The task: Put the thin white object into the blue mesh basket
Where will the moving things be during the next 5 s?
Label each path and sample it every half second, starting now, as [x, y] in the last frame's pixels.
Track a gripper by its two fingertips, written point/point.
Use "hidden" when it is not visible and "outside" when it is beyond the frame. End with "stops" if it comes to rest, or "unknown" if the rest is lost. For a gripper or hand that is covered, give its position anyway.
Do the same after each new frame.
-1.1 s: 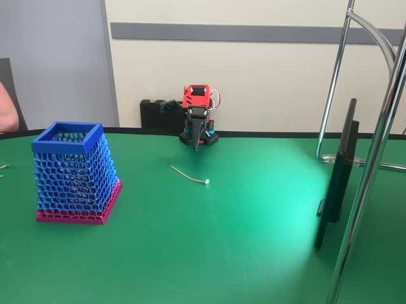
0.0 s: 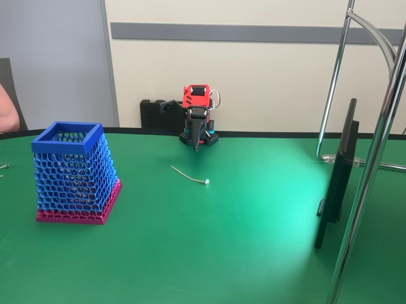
black robot gripper: [195, 149]/[196, 151] [196, 149]/[196, 151] [196, 150]/[197, 152] [197, 151]/[197, 153] [200, 153]/[199, 154] [203, 158]/[200, 158] [203, 169]/[199, 168] [204, 179]/[199, 180] [207, 183]/[202, 184] [207, 184]/[201, 184] [208, 182]/[205, 182]

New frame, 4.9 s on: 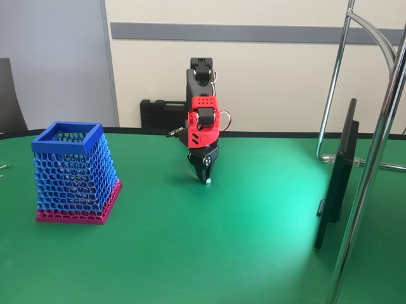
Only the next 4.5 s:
thin white stem with round cap: [196, 174] [198, 172] [173, 143] [141, 113] [96, 103] [76, 131] [69, 151] [70, 158] stops
black robot gripper: [207, 184]/[204, 184] [211, 177]/[208, 177] [192, 142]/[191, 144] [163, 106]/[163, 111] [108, 94]/[109, 98] [77, 112]/[81, 117] [79, 112]/[85, 119] [132, 119]/[134, 124] [179, 141]/[179, 144] [187, 151]/[187, 153]

